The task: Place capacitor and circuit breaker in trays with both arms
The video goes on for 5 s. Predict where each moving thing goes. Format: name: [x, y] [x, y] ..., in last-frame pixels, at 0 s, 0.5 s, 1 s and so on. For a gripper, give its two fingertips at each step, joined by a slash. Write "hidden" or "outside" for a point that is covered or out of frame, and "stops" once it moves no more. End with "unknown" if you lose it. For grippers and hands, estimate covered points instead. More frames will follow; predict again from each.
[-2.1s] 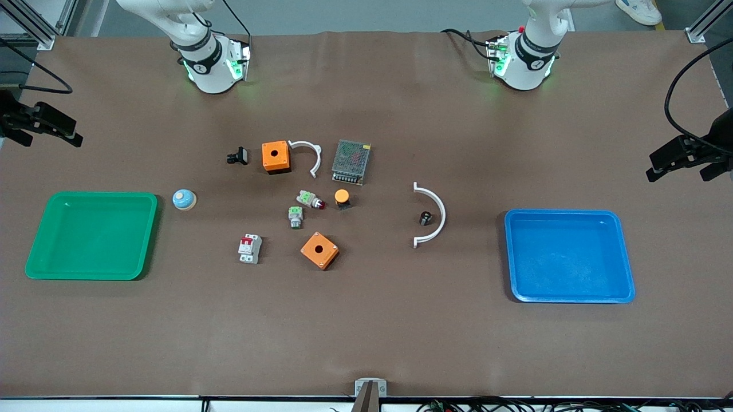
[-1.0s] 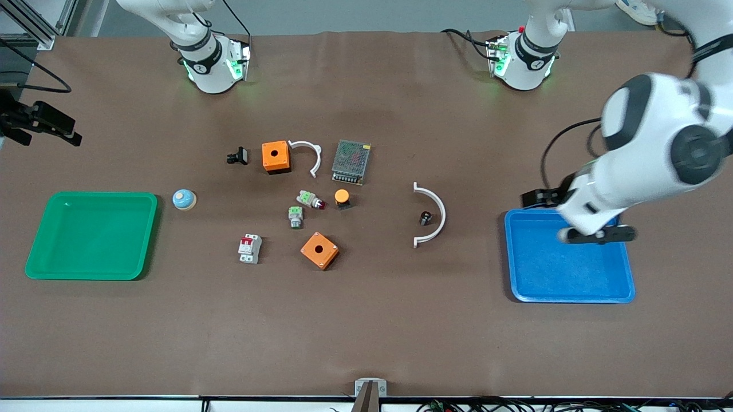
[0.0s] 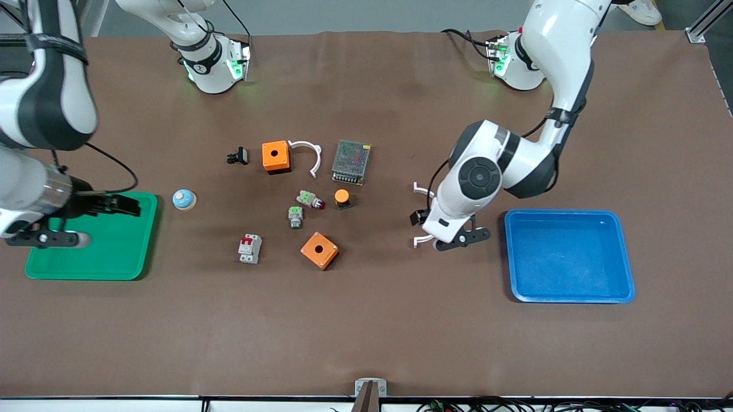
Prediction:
white circuit breaker with red switch: [250, 248] [250, 248] [250, 248] [250, 248] [250, 248] [241, 251] [177, 247] [103, 240] [94, 237] stops
robot's left gripper: [421, 222]/[453, 213] [413, 219]/[443, 212] [412, 217]/[441, 211] [414, 221]/[438, 215] [420, 220]/[431, 218] [428, 219]/[439, 216] [506, 232]/[519, 228] [562, 246]/[574, 244] [564, 257]/[576, 255] [559, 262]/[570, 260] [557, 261]/[570, 259]
robot's right gripper: [97, 211]/[136, 212] [168, 228]/[204, 230] [206, 243]/[238, 245] [228, 248]/[258, 250] [236, 249]/[263, 250] [241, 251]/[254, 252] [170, 252]/[183, 254] [96, 240]/[109, 241] [76, 236]/[89, 237] [90, 238]/[102, 238] [82, 239]/[104, 239]

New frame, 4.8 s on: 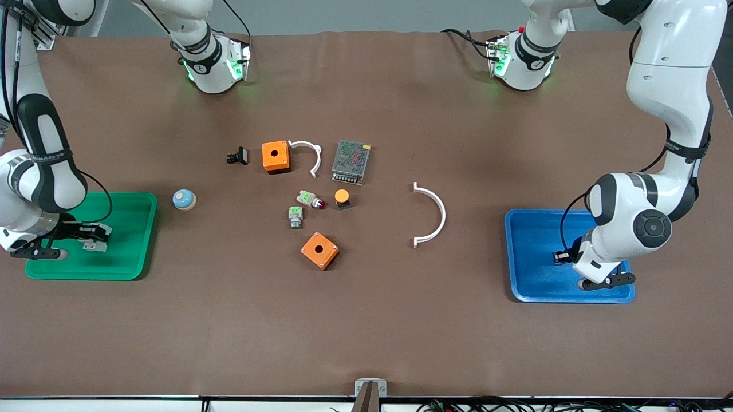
robot's left gripper: [558, 261]/[569, 259] [557, 260]/[584, 255] [566, 223]/[602, 218] [573, 183]/[614, 180] [630, 159]/[678, 158] [627, 164]/[676, 165] [628, 167]/[678, 168] [630, 166]/[681, 167] stops
robot's right gripper: [88, 238]/[104, 238] [62, 240]/[93, 239] [63, 230]/[100, 230] [69, 210]/[109, 210] [55, 203]/[98, 203] [45, 205]/[89, 205] [43, 192]/[88, 193] [31, 157]/[76, 158] [25, 146]/[71, 146] stops

